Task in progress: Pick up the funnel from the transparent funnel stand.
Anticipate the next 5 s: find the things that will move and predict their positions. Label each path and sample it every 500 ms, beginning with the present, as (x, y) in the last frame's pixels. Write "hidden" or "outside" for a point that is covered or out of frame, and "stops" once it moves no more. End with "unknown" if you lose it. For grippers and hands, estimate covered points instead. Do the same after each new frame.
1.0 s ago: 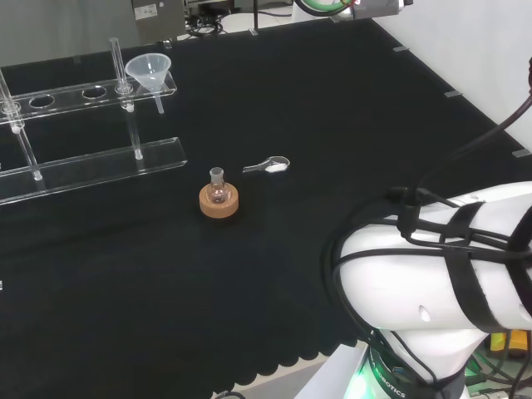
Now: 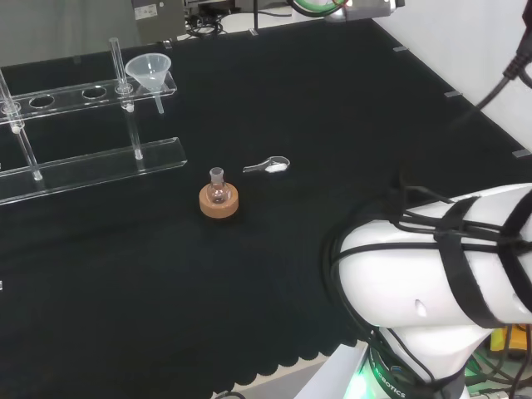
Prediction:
robot's hand: outside outside outside outside (198, 18) (168, 30) (154, 48) (149, 51) (141, 55) (136, 62) (137, 68)

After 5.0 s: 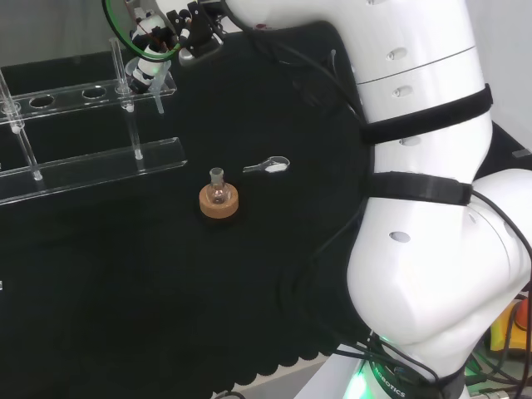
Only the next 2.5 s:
translucent plastic funnel: (150, 76) (150, 76) (150, 76) (151, 77) (149, 62) (154, 43)
robot's hand: (137, 68) (142, 71) (141, 73) (151, 73) (150, 57) (155, 37)

